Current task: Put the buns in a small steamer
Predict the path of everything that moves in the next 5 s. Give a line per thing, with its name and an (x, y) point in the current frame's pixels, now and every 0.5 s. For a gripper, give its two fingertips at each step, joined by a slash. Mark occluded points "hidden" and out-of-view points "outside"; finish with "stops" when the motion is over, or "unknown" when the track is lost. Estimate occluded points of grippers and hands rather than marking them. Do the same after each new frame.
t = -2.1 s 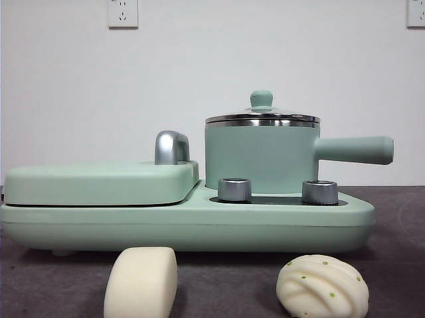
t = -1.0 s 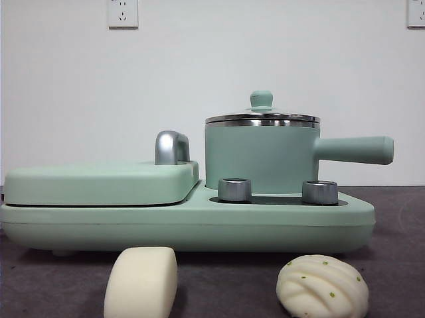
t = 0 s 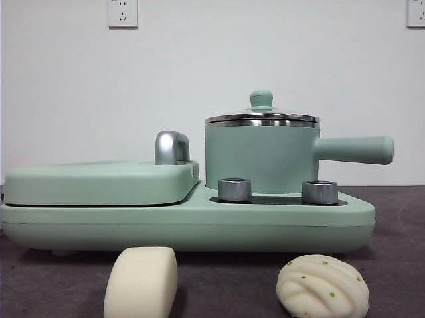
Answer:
glass lid with green knob: (262, 112) (262, 112) (262, 112) (262, 112) (262, 112) (262, 112) (262, 112) (262, 112) (259, 101) (232, 78) (162, 80)
left gripper: outside outside (72, 21)/(91, 0) (130, 48)/(158, 8) (186, 70)/(221, 31) (219, 84)/(259, 59) (239, 101)/(280, 86) (249, 108)/(282, 100) (250, 93)/(272, 91) (223, 66)/(245, 65) (156, 69)/(176, 69)

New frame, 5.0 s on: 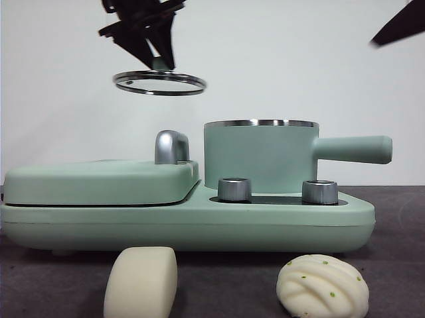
glass lid with green knob: (159, 80) (128, 81) (128, 81) (128, 81) (126, 81) (124, 81) stops
plain white bun: (141, 286) (141, 286) (143, 286) (157, 182) (198, 92) (238, 103) hidden hidden hidden hidden hidden
left gripper: (153, 69)/(173, 69) (122, 71)/(141, 71) (123, 71)/(141, 71) (122, 71)/(141, 71) (120, 71)/(139, 72) (118, 71)/(137, 72) stops
right gripper: (325, 0)/(372, 44) (129, 127)/(221, 165) (114, 257)/(185, 262) (138, 178)/(182, 183) (186, 86)/(215, 94) (232, 117)/(253, 121) (233, 130)/(261, 136) (230, 108)/(273, 120) (276, 25)/(327, 44) (293, 203)/(356, 196) (287, 297)/(354, 270)

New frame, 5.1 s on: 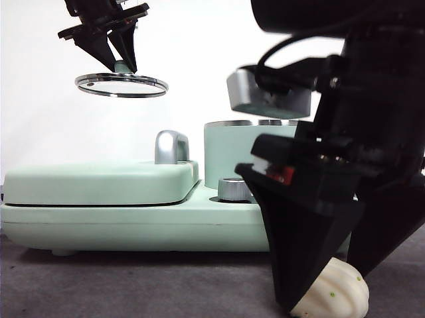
glass lid with green knob: (122, 83) (122, 83) (122, 83) (122, 83) (122, 83) (123, 83) (132, 81) (184, 75) (238, 64) (256, 72) (259, 91)
twisted bun with green flecks: (323, 289) (321, 284) (288, 68) (282, 116) hidden hidden hidden hidden hidden hidden hidden
left gripper: (115, 72)/(135, 73) (115, 72)/(135, 73) (115, 72)/(135, 73) (115, 72)/(135, 73) (115, 72)/(135, 73) (116, 72)/(136, 72) (124, 69)/(145, 70) (173, 60)/(196, 60) (225, 47)/(250, 44) (243, 55)/(268, 53) (248, 80)/(272, 78)
right gripper: (286, 311)/(353, 282) (308, 288)/(345, 267) (274, 63)/(309, 56) (272, 111)/(293, 109) (265, 131)/(294, 132) (262, 115)/(302, 119) (295, 4)/(337, 8) outside outside outside outside

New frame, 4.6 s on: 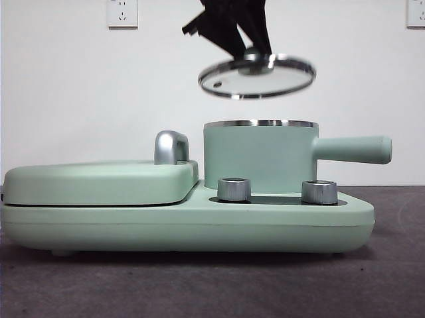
glass lid with green knob: (257, 75) (260, 95) (262, 112) stops
left gripper: (244, 59)/(270, 56) (249, 86)/(273, 84) (252, 106)/(274, 104) (237, 112)/(287, 103) outside outside outside outside outside outside outside

